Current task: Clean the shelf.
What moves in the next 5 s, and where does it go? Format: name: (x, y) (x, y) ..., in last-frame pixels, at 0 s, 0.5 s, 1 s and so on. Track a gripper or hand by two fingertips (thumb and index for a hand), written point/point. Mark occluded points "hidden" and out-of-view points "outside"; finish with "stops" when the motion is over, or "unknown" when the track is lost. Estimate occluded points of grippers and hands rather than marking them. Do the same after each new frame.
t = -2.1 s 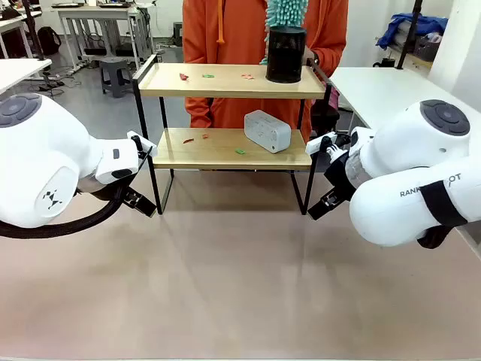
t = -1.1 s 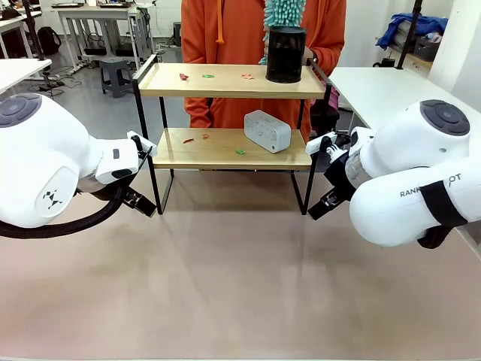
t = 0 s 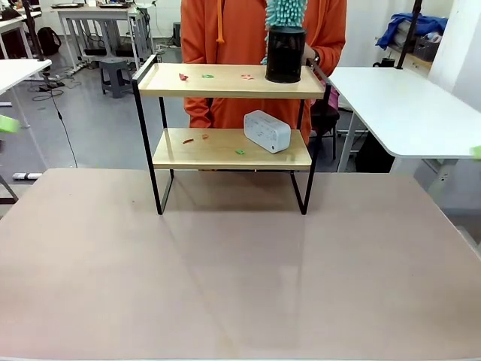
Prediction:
turquoise microfiber duster: (285, 20) (291, 20) (345, 40) (360, 83) (365, 92) (366, 92) (364, 92) (363, 92) (363, 92) (365, 96) (373, 112)
person's hand: (290, 43)/(280, 52) (292, 39)/(283, 50) (319, 63)/(314, 70) (338, 89)/(327, 99) (342, 95)/(330, 105) (342, 95)/(330, 106) (341, 95)/(328, 106) (340, 95)/(328, 106) (340, 95)/(328, 106) (339, 100)/(327, 111) (330, 126)/(324, 135)
robot's left gripper: (6, 127)/outside outside outside stops
robot's right gripper: outside outside outside outside outside (440, 130)/(447, 80) (397, 117)/(401, 72) (388, 119)/(390, 74) (383, 103)/(383, 94) (383, 104)/(383, 94) (385, 108)/(384, 102)

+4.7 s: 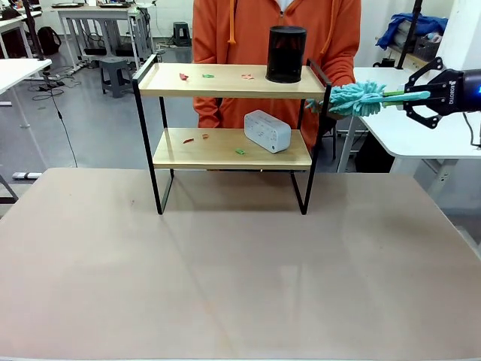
turquoise microfiber duster: (366, 99) (378, 120) (404, 132) (431, 145) (446, 152) (446, 152) (448, 137) (446, 113) (430, 70) (414, 26) (383, 32)
black mesh pen holder: (286, 54) (286, 54) (286, 54) (286, 54) (285, 49) (285, 36) (275, 21) (267, 7) (275, 4) (283, 2) (298, 1)
person's hand: (337, 103)/(326, 114) (325, 141)/(322, 150) (326, 143)/(326, 155) (328, 145)/(330, 160) (321, 113)/(324, 125) (303, 31)/(305, 30) (280, 8)/(279, 6) (263, 1)/(258, 0) (271, 1)/(264, 0) (280, 0)/(271, 0) (294, 0)/(286, 0)
robot's right gripper: (383, 103)/(383, 97) (400, 122)/(400, 116) outside outside outside outside outside outside (453, 60)/(448, 59) (463, 61)/(458, 60) (415, 57)/(410, 56)

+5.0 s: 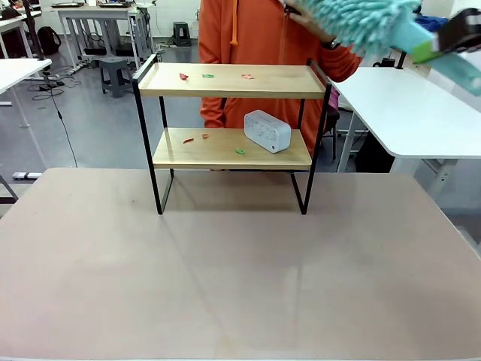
turquoise microfiber duster: (383, 32) (320, 42) (301, 64) (263, 71) (230, 81) (239, 90) (286, 56) (401, 123) (454, 166) (455, 170) (455, 170)
black mesh pen holder: (298, 1) hidden (306, 1) (305, 1) (305, 2) (303, 2) hidden (295, 2) (290, 8) (285, 22) (283, 38)
red paper scrap: (183, 77) (183, 77) (183, 77) (176, 80) (165, 100) (166, 196) (167, 215) stops
narrow green paper scrap: (208, 76) (208, 76) (208, 76) hidden hidden (158, 258) stops
salmon pink paper scrap: (247, 77) (247, 77) (247, 77) (213, 82) hidden (197, 223) stops
person's hand: (294, 0)/(286, 0) (309, 0)/(301, 0) (302, 0)/(294, 0) (301, 0)/(293, 0) (299, 0)/(291, 0) (298, 0)/(290, 0) outside (291, 0)/(283, 0) (296, 1)/(289, 0) (293, 20)/(290, 19) (273, 66)/(280, 68)
robot's right gripper: (415, 57)/(410, 56) (351, 69)/(345, 69) (328, 87)/(322, 87) (285, 93)/(280, 93) (283, 102)/(279, 103) (331, 106)/(331, 106) (354, 91)/(355, 89) outside outside outside outside

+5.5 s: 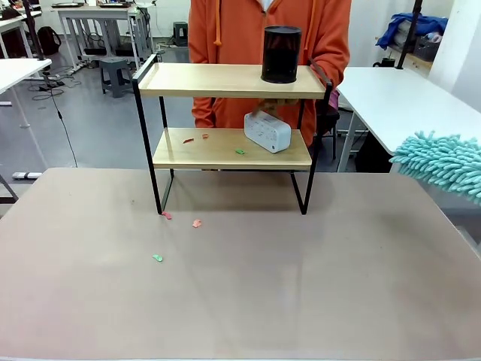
turquoise microfiber duster: (455, 170) (456, 165) (440, 163) (401, 166) (362, 168) (349, 158) (325, 151) (295, 149) (264, 150) (239, 149) (218, 147)
white power strip: (267, 131) (263, 58) (262, 13) (266, 9) (270, 4) (274, 2) (296, 1) (305, 1) stops
small orange paper scrap: (205, 136) (205, 136) (205, 136) (205, 136) (205, 136) (205, 136) (205, 136) (205, 136) (205, 136) (203, 137) (189, 137)
wide green paper scrap: (240, 151) (240, 151) (240, 151) (240, 151) (240, 151) (240, 151) (240, 151) (240, 151) (234, 149) (217, 147) (195, 148)
person's hand: (254, 113)/(270, 116) (255, 54)/(259, 50) (260, 16)/(255, 10) (271, 10)/(260, 6) (281, 5)/(265, 2) (289, 2)/(271, 0) (318, 0)/(298, 0) (324, 0)/(305, 0) (330, 0)/(310, 0) (329, 0)/(309, 0) (326, 0)/(306, 0)
robot's right gripper: outside outside outside (450, 240)/(447, 242) (391, 202)/(387, 203) (400, 183)/(395, 184) (359, 175)/(355, 175) (330, 173)/(325, 173) (279, 180)/(274, 179) (252, 176)/(248, 175) (229, 175)/(225, 174)

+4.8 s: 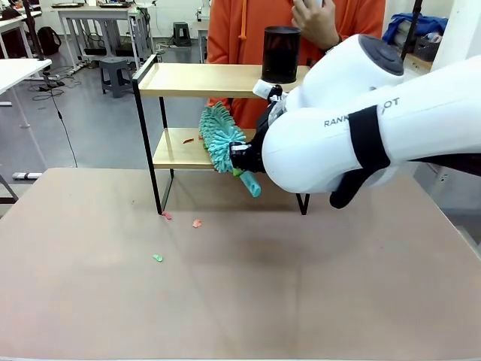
turquoise microfiber duster: (226, 146) (206, 147) (210, 170) (274, 174) (351, 151) (459, 160) (461, 166) (461, 168) (460, 168) (460, 168) (410, 202)
white power strip: (309, 0) (305, 0) (303, 0) (304, 0) (307, 0) (307, 0) (306, 1) (286, 48) (272, 94) (266, 129) (266, 129)
thin red paper scrap: (188, 141) (175, 146) hidden (158, 219) stops
small orange paper scrap: (201, 137) (172, 138) (141, 223) (138, 250) stops
wide green paper scrap: (206, 146) (180, 151) hidden (170, 241) stops
person's hand: (328, 0)/(307, 0) (323, 0)/(303, 0) (321, 0)/(301, 0) (322, 0)/(301, 0) (323, 0)/(303, 0) (323, 0)/(304, 0) (321, 0)/(302, 0) (280, 44)/(283, 47) (260, 88)/(274, 94) (260, 125)/(276, 134) (298, 145)/(305, 158)
robot's left gripper: outside outside outside outside outside outside outside outside outside outside outside/(5, 115)
robot's right gripper: (239, 174)/(235, 173) (226, 174)/(221, 173) (262, 188)/(259, 187) (348, 194)/(348, 193) (442, 191)/(445, 188) outside outside outside outside outside outside

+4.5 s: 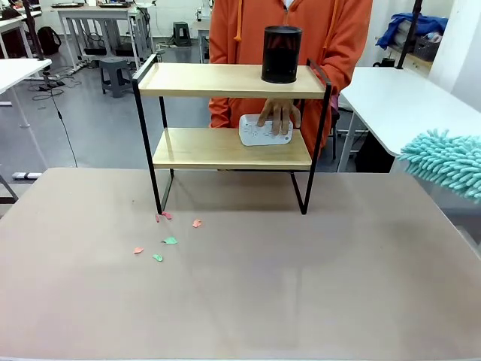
turquoise microfiber duster: (460, 168) (410, 202) (380, 232) (356, 255) (306, 254) (282, 229) (276, 228) (278, 229) (277, 228) (271, 230) (239, 199)
person's hand: (260, 125)/(276, 134) (298, 145)/(305, 158) (319, 159)/(322, 175) (317, 163)/(319, 178) (309, 164)/(311, 178) (297, 162)/(298, 176) (297, 161)/(299, 176) (304, 163)/(306, 178) (307, 166)/(309, 181) stops
robot's left gripper: outside outside/(5, 115) (43, 143)/(78, 181) (84, 159)/(119, 198) (142, 199)/(165, 229) (145, 249)/(181, 266) (166, 268)/(170, 270) (162, 262)/(176, 266) (167, 259)/(174, 261) (164, 263)/(171, 265) (149, 244)/(156, 246)
robot's right gripper: outside outside outside outside (456, 234)/(464, 235) (426, 217)/(432, 216) (425, 218)/(431, 218) (423, 219)/(429, 218) (418, 219)/(432, 216) (403, 169)/(435, 146) (425, 136)/(438, 92)

